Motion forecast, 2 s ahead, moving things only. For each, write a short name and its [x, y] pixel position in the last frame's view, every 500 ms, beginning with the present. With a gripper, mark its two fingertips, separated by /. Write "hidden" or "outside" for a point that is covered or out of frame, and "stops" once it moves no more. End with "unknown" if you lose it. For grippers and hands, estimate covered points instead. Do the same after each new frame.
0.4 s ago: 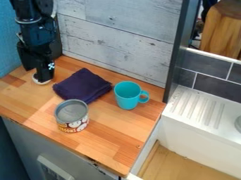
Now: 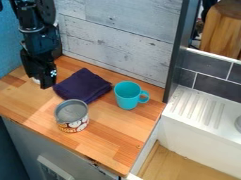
mushroom tin can: [72, 116] [72, 116] [77, 119] [95, 130] [113, 140]
black robot gripper: [31, 77]/[46, 88] [28, 87]/[43, 100] [38, 97]/[52, 110] [56, 114]/[69, 126] [72, 124]/[85, 137]

